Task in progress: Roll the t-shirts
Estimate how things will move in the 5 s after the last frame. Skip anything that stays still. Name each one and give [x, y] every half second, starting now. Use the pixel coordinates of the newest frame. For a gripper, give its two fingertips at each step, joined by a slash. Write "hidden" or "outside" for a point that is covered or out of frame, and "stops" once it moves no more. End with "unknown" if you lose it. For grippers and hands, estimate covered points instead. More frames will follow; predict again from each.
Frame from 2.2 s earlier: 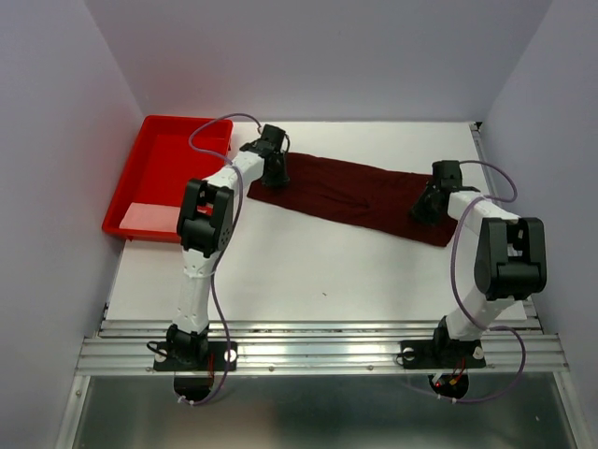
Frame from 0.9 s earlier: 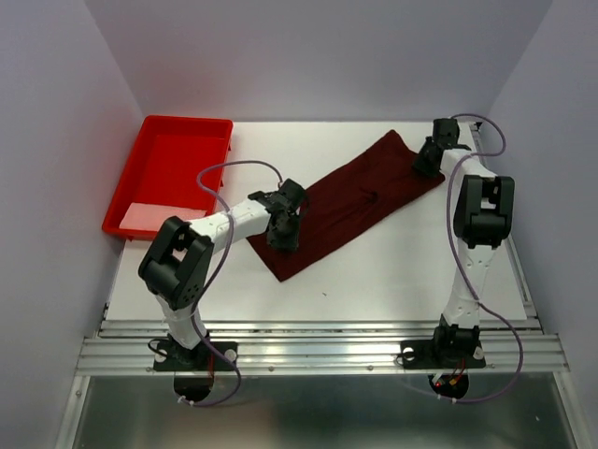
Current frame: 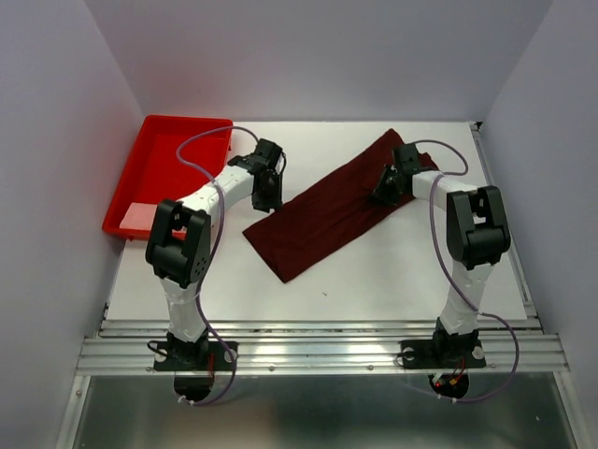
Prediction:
robot's left gripper: [270, 212]/[278, 212] [268, 225]/[276, 225] [269, 226]/[276, 227] [265, 224]/[273, 224] [272, 236]/[280, 236] [306, 252]/[315, 253] [297, 233]/[308, 233] [291, 257]/[307, 256] [288, 273]/[302, 271] [291, 282]/[305, 281] [295, 284]/[304, 283]
robot's right gripper: [367, 199]/[372, 201] [373, 174]/[378, 177] [373, 197]/[378, 199] [416, 172]/[421, 176] [409, 187]/[413, 190] [397, 156]/[402, 159] [394, 218]/[405, 225] [368, 277]/[380, 284] [368, 290]/[370, 291] [373, 291]/[379, 295] [370, 291]/[374, 293]

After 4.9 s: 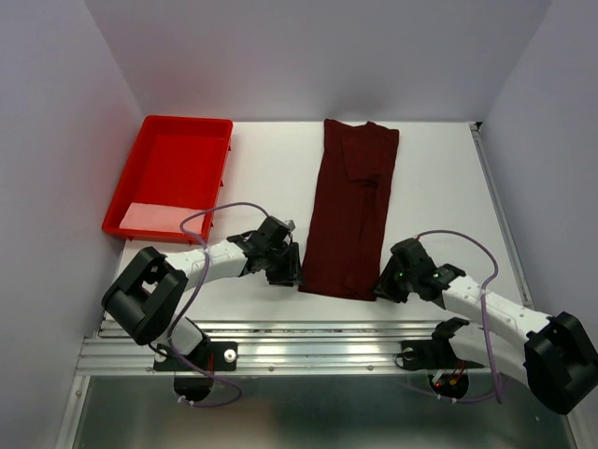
dark red t-shirt: [350, 210] [351, 209] [352, 208] [354, 198] [354, 193] stops
robot's left gripper: [294, 283]/[304, 282] [303, 284]/[303, 284] [305, 278]/[305, 278] [314, 250]/[314, 250] [315, 236]/[315, 236] [318, 228]/[318, 228] [312, 223]/[317, 222] [310, 206]/[310, 206] [329, 235]/[329, 235] [310, 230]/[310, 230] [321, 235]/[321, 235]
robot's right gripper: [370, 290]/[375, 293] [372, 294]/[372, 294] [378, 289]/[378, 289] [383, 270]/[383, 270] [385, 254]/[385, 254] [386, 245]/[386, 245] [380, 234]/[389, 239] [374, 231]/[380, 234] [369, 246]/[370, 247] [365, 240]/[365, 240] [356, 231]/[356, 231]

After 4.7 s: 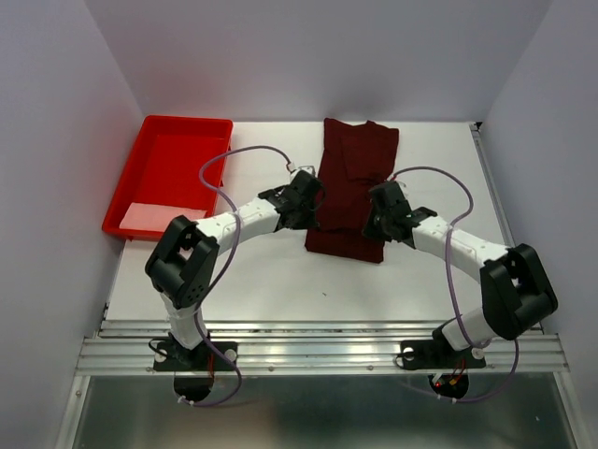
dark red t-shirt: [352, 191] [352, 191] [352, 191] [352, 191] [352, 191] [352, 191] [352, 191] [352, 191] [352, 191] [343, 195] [335, 198]
robot's left gripper: [311, 225]/[311, 225] [319, 240]/[319, 240] [311, 248]/[311, 248] [319, 233]/[319, 233] [322, 230]/[322, 230] [318, 224]/[318, 224] [312, 240]/[312, 240] [307, 238]/[307, 238] [294, 228]/[295, 228] [272, 231]/[278, 229] [254, 240]/[271, 233]
robot's right gripper: [363, 232]/[364, 232] [353, 236]/[353, 236] [351, 239]/[351, 239] [349, 233]/[349, 233] [351, 230]/[351, 230] [366, 215]/[367, 216] [373, 252]/[373, 252] [373, 248]/[374, 249] [369, 239]/[371, 240] [346, 256]/[347, 256] [312, 250]/[315, 250]

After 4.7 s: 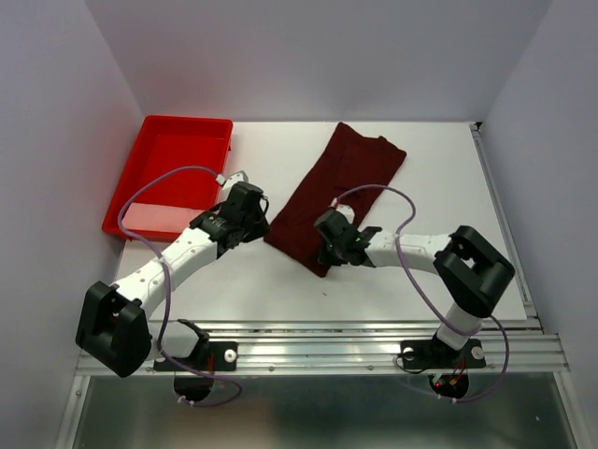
robot's left gripper: [259, 230]/[268, 227] [255, 251]/[272, 243] [262, 250]/[277, 241] [275, 240]/[275, 240] [279, 234]/[279, 234] [278, 235]/[278, 235] [266, 239]/[281, 232] [252, 242]/[274, 231] [256, 258]/[277, 245] [265, 251]/[279, 240] [271, 242]/[272, 241]
robot's right gripper: [317, 260]/[319, 260] [317, 238]/[320, 238] [331, 245]/[336, 245] [312, 258]/[334, 251] [295, 272]/[314, 256] [299, 259]/[309, 251] [302, 254]/[303, 254] [295, 264]/[296, 263] [295, 261]/[295, 261] [295, 263]/[295, 263] [291, 271]/[309, 257]

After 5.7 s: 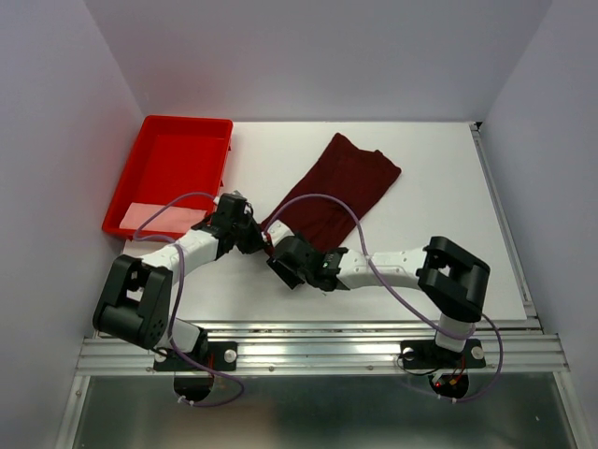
robot's left gripper: [268, 243]/[270, 242] [267, 244]/[269, 243] [255, 241]/[275, 230] [250, 226]/[270, 216] [257, 233]/[275, 223] [265, 230]/[281, 220] [269, 227]/[285, 217] [269, 229]/[284, 220] [268, 229]/[283, 219] [264, 228]/[280, 218] [277, 226]/[293, 219]
robot's right gripper: [286, 271]/[301, 256] [297, 265]/[297, 265] [293, 264]/[293, 264] [292, 257]/[292, 257] [293, 262]/[293, 262] [298, 265]/[298, 265] [301, 267]/[304, 267] [305, 253]/[317, 250] [314, 248]/[316, 248] stops

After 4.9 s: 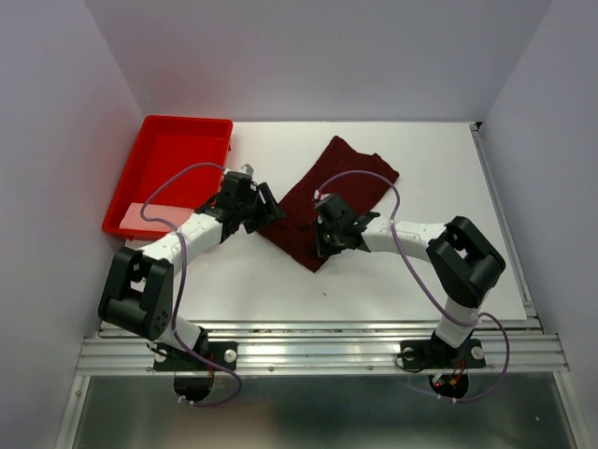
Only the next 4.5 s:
robot's left gripper: [269, 223]/[285, 215] [285, 235]/[300, 227] [279, 229]/[295, 222] [267, 216]/[283, 209] [267, 225]/[284, 219] [252, 194]/[271, 187] [236, 203]/[256, 195] [237, 208]/[258, 201] [248, 234]/[269, 225] [254, 249]/[276, 237]
robot's right gripper: [316, 252]/[316, 252] [318, 252]/[318, 252] [321, 242]/[321, 242] [302, 241]/[302, 241] [314, 253]/[314, 253] [298, 252]/[317, 242] [297, 264]/[316, 250] [302, 260]/[311, 254] [307, 261]/[309, 259] [300, 266]/[303, 264]

